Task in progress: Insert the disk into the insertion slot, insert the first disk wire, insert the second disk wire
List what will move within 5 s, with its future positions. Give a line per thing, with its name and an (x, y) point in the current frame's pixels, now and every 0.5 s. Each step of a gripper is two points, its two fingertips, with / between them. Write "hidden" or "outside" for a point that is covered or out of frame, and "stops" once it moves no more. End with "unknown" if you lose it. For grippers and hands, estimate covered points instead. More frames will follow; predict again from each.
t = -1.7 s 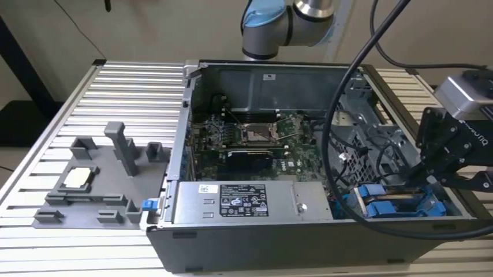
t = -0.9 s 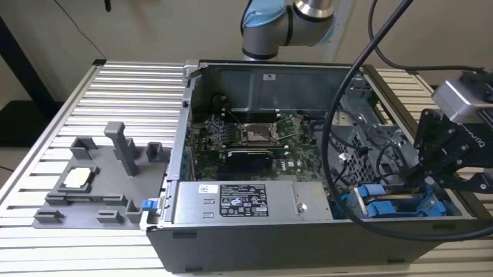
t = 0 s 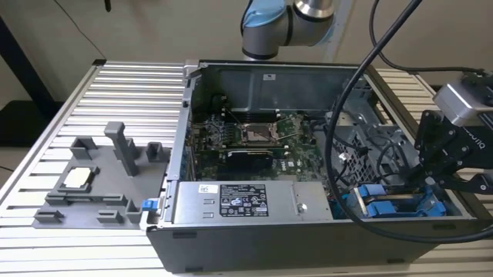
gripper: (413, 177)/(416, 182) (413, 177)/(416, 182) (412, 177)/(415, 182) (411, 178)/(414, 184) (410, 180)/(413, 185) (409, 179)/(412, 186) (412, 173)/(418, 183) (420, 164)/(426, 174) (428, 154)/(436, 165) (436, 146)/(444, 156) (436, 145)/(443, 156)

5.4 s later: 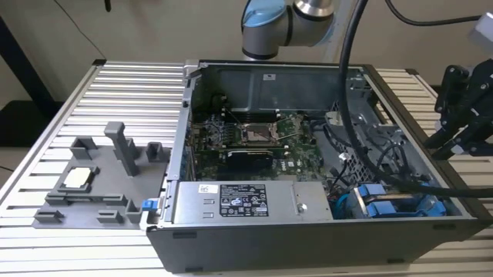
gripper: (432, 145)/(439, 155) (422, 144)/(429, 154) (408, 142)/(414, 152) (393, 139)/(399, 148) (381, 136)/(386, 146) (373, 136)/(379, 145) (367, 138)/(373, 147) (366, 140)/(371, 149) (365, 143)/(370, 151) stops

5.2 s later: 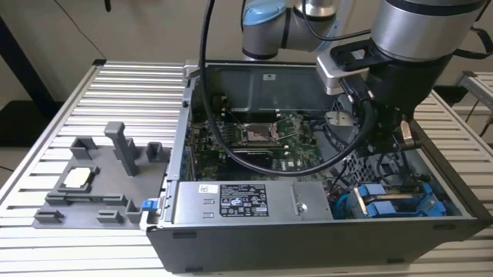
gripper: (362, 144)/(367, 153) (361, 144)/(366, 152) (361, 144)/(366, 153) (359, 145)/(363, 153) (357, 145)/(362, 153) (357, 145)/(362, 153) (357, 145)/(361, 153) (358, 147)/(360, 150) (359, 148)/(361, 151) (364, 150)/(366, 154) (370, 154)/(372, 158)

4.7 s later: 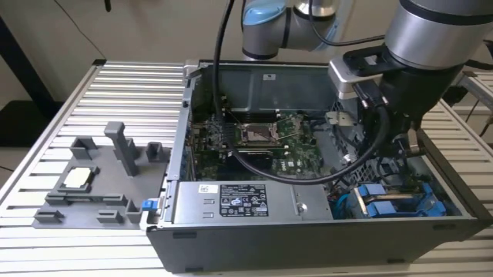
black disk data cable connector: (364, 155) (370, 160) (376, 165) (382, 170) (385, 173) (386, 174) (387, 176) stops
gripper: (366, 152)/(368, 155) (372, 156)/(374, 159) (378, 162)/(380, 165) (385, 168)/(387, 172) (392, 171)/(395, 174) (398, 173)/(400, 176) (399, 176)/(402, 180) stops

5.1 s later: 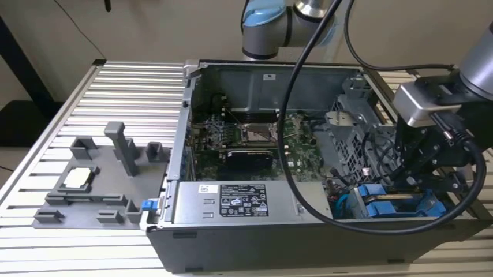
gripper: (398, 179)/(401, 182) (397, 178)/(400, 181) (398, 178)/(400, 181) (398, 178)/(401, 182) (398, 179)/(400, 183) (397, 180)/(399, 184) (397, 181)/(399, 184) (397, 177)/(402, 185) (403, 170)/(407, 179) (410, 161)/(415, 170) (417, 152)/(423, 161)

